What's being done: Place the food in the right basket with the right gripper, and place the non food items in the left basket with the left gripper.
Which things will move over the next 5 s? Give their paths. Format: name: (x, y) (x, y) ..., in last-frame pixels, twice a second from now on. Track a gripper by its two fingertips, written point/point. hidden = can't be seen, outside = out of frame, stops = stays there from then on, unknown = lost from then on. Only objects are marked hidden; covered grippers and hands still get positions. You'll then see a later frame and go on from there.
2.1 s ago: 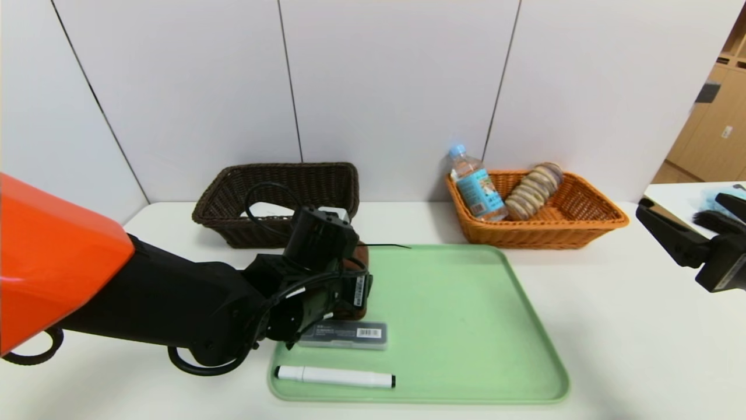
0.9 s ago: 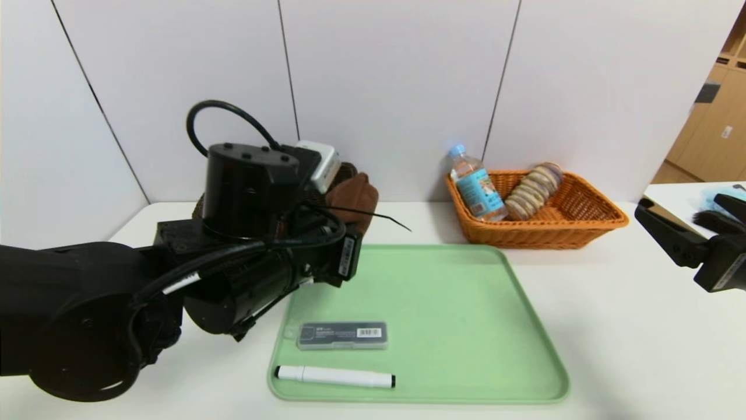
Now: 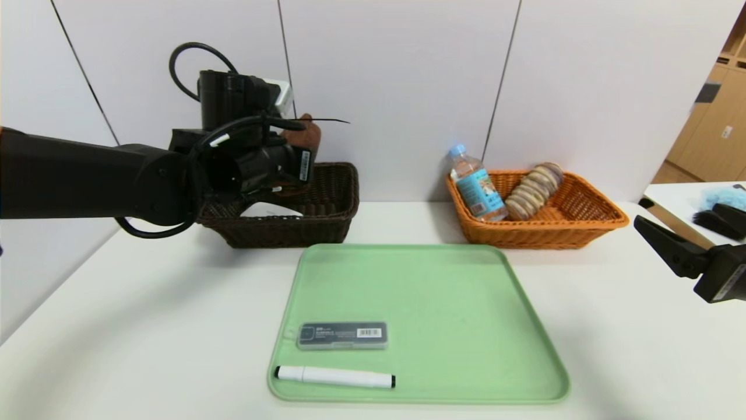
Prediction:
brown cloth: (298, 148) (302, 171) (305, 183) (308, 191) (312, 195) (316, 199) stops
robot's left gripper: (295, 154)/(302, 156) (300, 174)/(305, 175) (296, 181)/(308, 183) (286, 177)/(319, 183) (279, 176)/(320, 184) (271, 137)/(319, 145) (291, 145)/(322, 196) (306, 213)/(302, 287) (331, 257)/(318, 331) (337, 290)/(313, 366) (349, 284)/(326, 352)
robot's right gripper: (652, 226)/(730, 215) (650, 234)/(727, 223) (649, 233)/(725, 221) (649, 232)/(725, 220) (651, 232)/(728, 220) (654, 235)/(730, 223) (657, 245)/(734, 232) (661, 245)/(738, 232) (660, 246)/(737, 232) (657, 256)/(733, 242) (660, 260)/(733, 244)

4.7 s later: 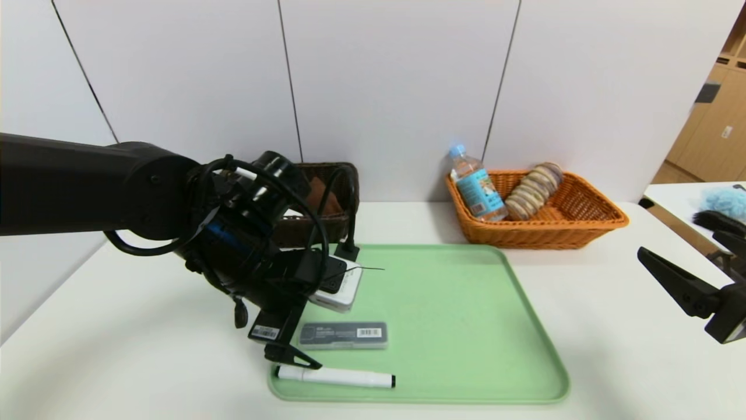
gray plastic case: (339, 335) (339, 335) (339, 335) (339, 335) (343, 342) (345, 316) (347, 239) (303, 166) (259, 159) (256, 168) (253, 180)
robot's left gripper: (342, 289)/(317, 362) (350, 293)/(327, 359) (349, 309)/(325, 375) (346, 316)/(327, 368) (340, 331)/(332, 351) (344, 308)/(338, 328) (341, 232)/(340, 254) (289, 167)/(300, 176) (244, 157)/(258, 160) (247, 168)/(261, 171) (247, 178)/(259, 181)
robot's right gripper: (656, 259)/(730, 243) (661, 257)/(735, 240) (662, 259)/(736, 242) (664, 260)/(737, 242) (665, 260)/(738, 242) (663, 266)/(736, 248) (656, 291)/(727, 272) (661, 286)/(733, 267) (667, 289)/(740, 269) (674, 287)/outside (681, 302)/outside

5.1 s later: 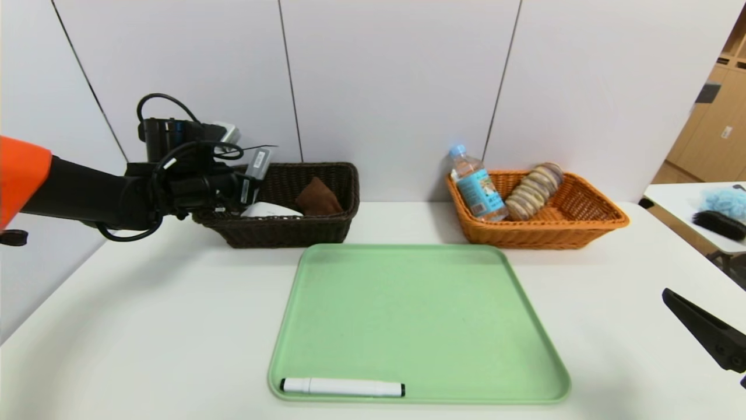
gray plastic case: (253, 182) (251, 185) (248, 201) (244, 209) stops
robot's left gripper: (247, 180)/(259, 183) (245, 184)/(257, 187) (237, 180)/(261, 185) (237, 146)/(272, 157) (275, 172)/(286, 226) (313, 265)/(292, 344) (320, 299)/(294, 381) (323, 306)/(298, 386) (323, 314)/(298, 394) (324, 314)/(301, 392) (331, 304)/(311, 378)

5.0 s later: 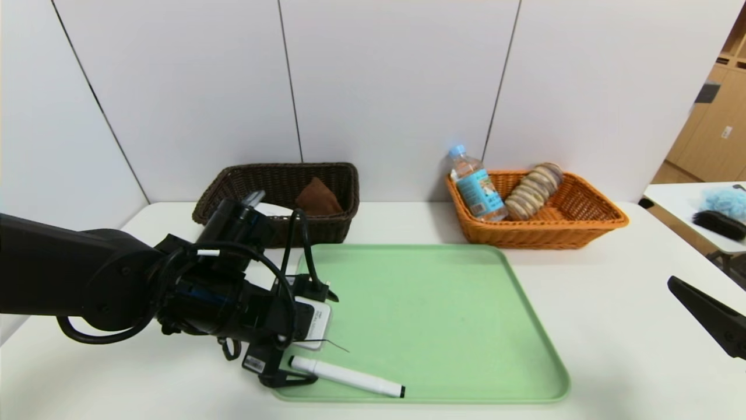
white marker: (346, 377) (346, 377) (346, 377) (346, 377) (346, 377) (346, 377) (347, 375) (353, 363) (359, 311) (365, 216) (314, 180)
robot's left gripper: (331, 304)/(311, 378) (330, 311)/(307, 388) (330, 308)/(297, 385) (331, 319)/(287, 390) (342, 324)/(302, 388) (343, 329)/(305, 391) (336, 341)/(314, 377) (326, 355)/(323, 360) (343, 311)/(341, 316) (347, 212)/(349, 216) (273, 154)/(277, 154)
robot's right gripper: (689, 290)/outside (687, 290)/outside (693, 286)/outside (694, 284)/outside (695, 281)/outside (695, 281)/outside (697, 277)/outside (696, 280)/outside (693, 290)/outside (688, 307)/outside (693, 310)/outside

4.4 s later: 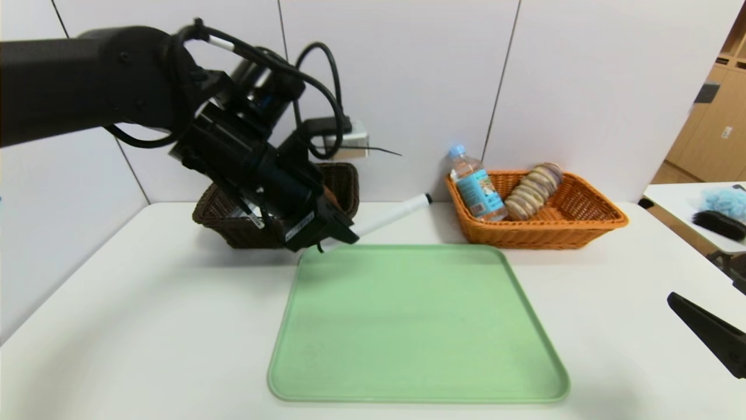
white marker: (375, 223) (324, 187) (273, 152) (243, 138) (248, 155) (251, 167) (256, 172) (264, 188) (270, 199) stops
robot's left gripper: (351, 234)/(352, 239) (294, 164)/(297, 165) (224, 133)/(228, 133) (239, 157)/(243, 157) (243, 173)/(247, 173) (247, 186)/(251, 186) (252, 189)/(255, 189) (241, 182)/(266, 182) (195, 134)/(239, 133) (59, 150)/(130, 147) outside/(66, 275)
robot's right gripper: (688, 307)/outside (692, 307)/outside (700, 341)/outside (724, 346)/outside (724, 321)/outside (708, 246)/outside (688, 227)/outside (684, 229)/outside (695, 228)/outside (741, 250)/outside outside

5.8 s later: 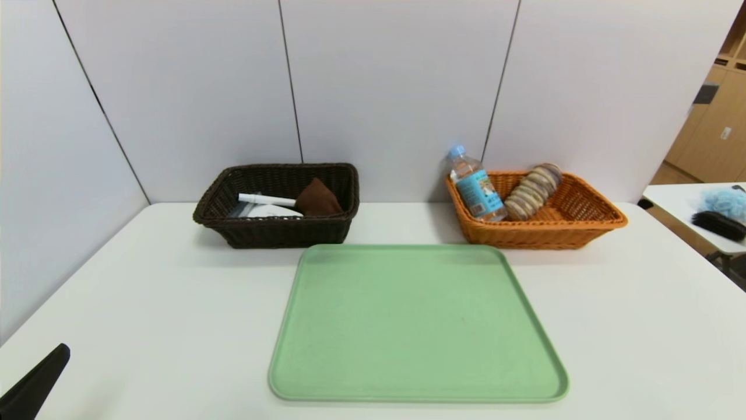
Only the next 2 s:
robot's left gripper: outside/(49, 360) outside/(41, 387) outside outside outside
robot's right gripper: outside outside outside (577, 372)/outside outside

